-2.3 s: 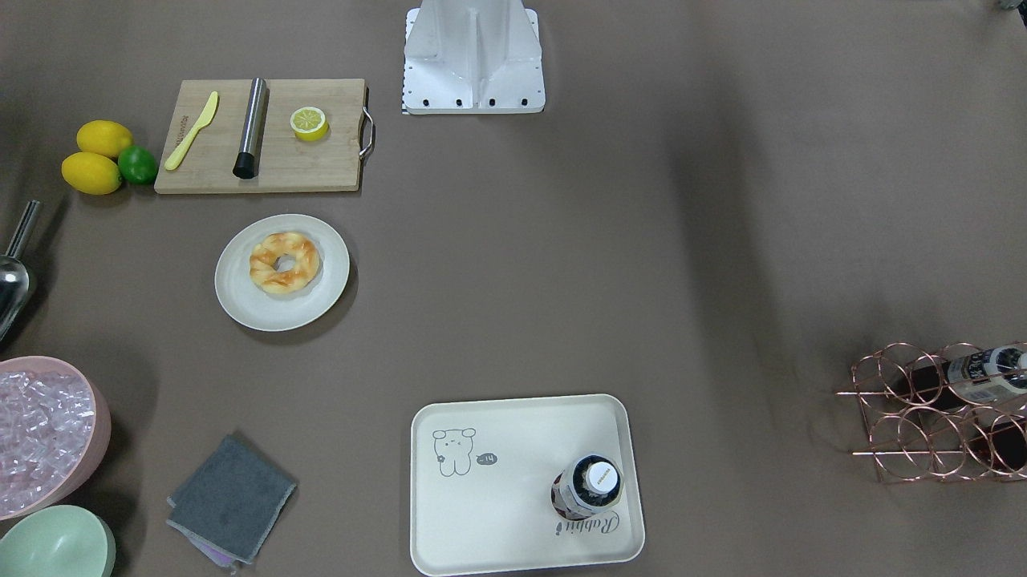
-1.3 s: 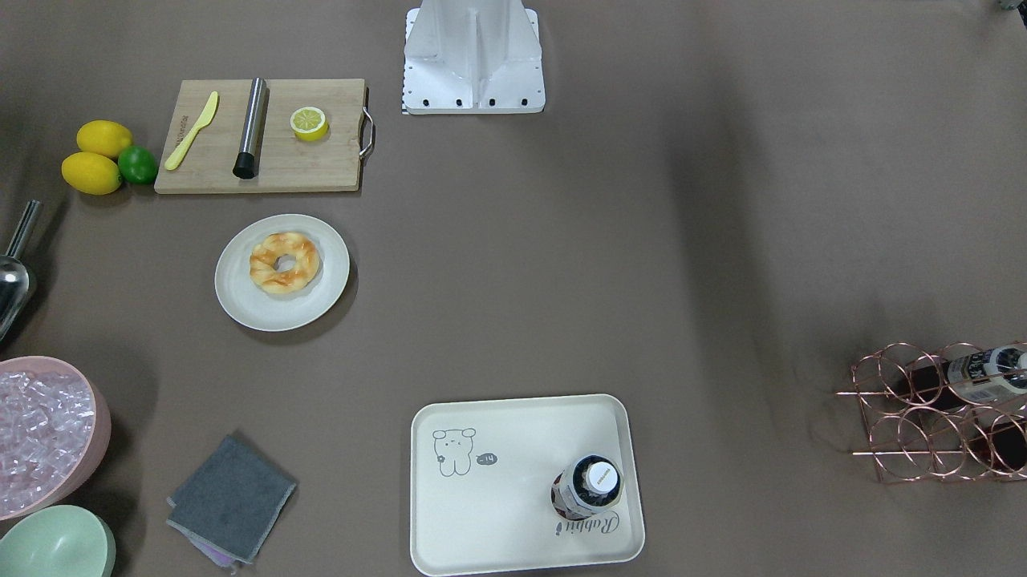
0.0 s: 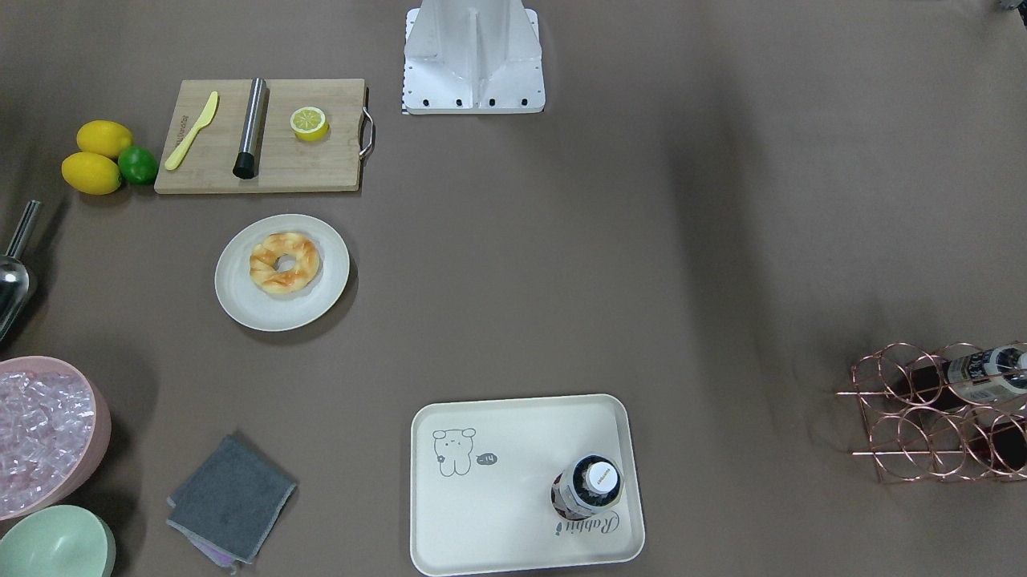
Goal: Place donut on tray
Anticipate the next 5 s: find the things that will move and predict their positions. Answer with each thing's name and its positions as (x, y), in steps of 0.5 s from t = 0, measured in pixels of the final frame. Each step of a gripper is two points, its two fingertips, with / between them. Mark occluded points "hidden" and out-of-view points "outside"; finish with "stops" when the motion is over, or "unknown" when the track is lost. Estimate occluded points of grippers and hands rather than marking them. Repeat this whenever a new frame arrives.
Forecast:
black gripper: outside outside outside outside outside outside outside outside outside (171, 255)/(168, 263) (204, 259)/(200, 267)

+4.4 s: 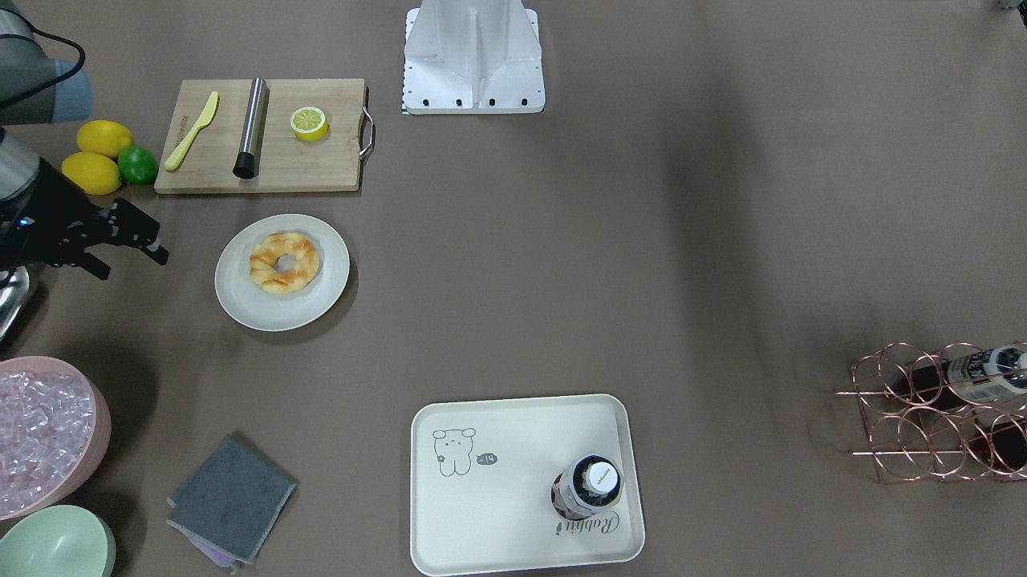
white round plate: (282, 272) (282, 272) (282, 272) (282, 272) (287, 267) (293, 261) (305, 261) (364, 311) (424, 362) (450, 402) (473, 439)
golden donut: (284, 263) (284, 263) (284, 263) (284, 263) (289, 258) (295, 251) (307, 251) (366, 299) (425, 346) (452, 385) (475, 422)
black gripper: (165, 255)/(162, 263) (199, 258)/(195, 266) (229, 262)/(224, 269) (237, 264)/(231, 271) (239, 262)/(234, 268) (238, 259)/(235, 263) (244, 261)/(242, 265) (301, 304)/(299, 308) (358, 347)/(356, 351) (394, 376)/(392, 381) (427, 404)/(424, 409)

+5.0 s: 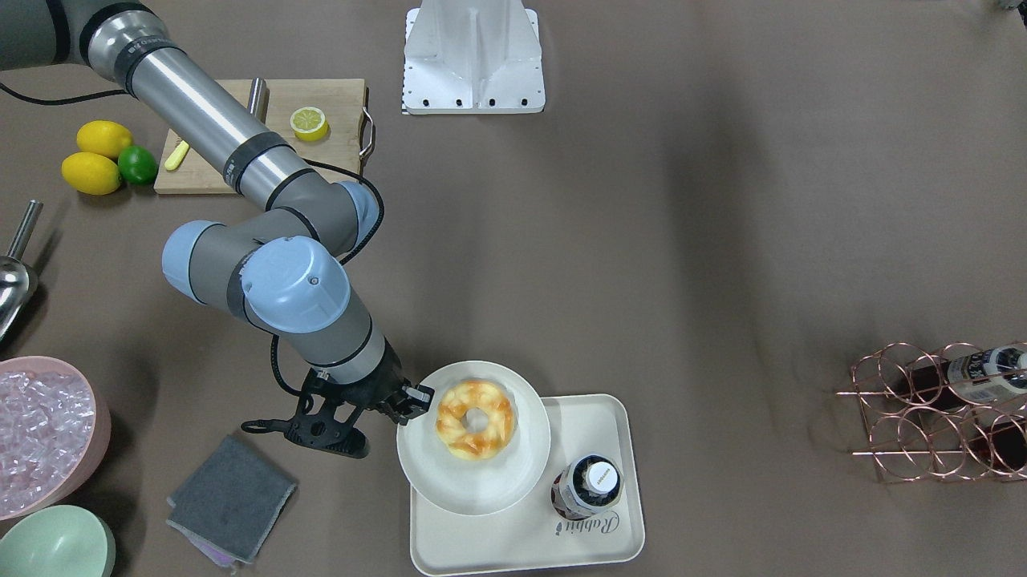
white round plate: (473, 438) (474, 456) (474, 473) (475, 491) stops
golden donut: (475, 420) (476, 437) (477, 454) (478, 470) (483, 475) stops
black gripper: (427, 402)/(424, 407) (428, 420)/(425, 425) (430, 438)/(427, 443) (432, 455)/(429, 461) (439, 459)/(430, 473) (427, 458)/(417, 473) (406, 454)/(398, 469) (306, 429)/(299, 441) (200, 386)/(195, 395) (124, 297)/(119, 307) outside

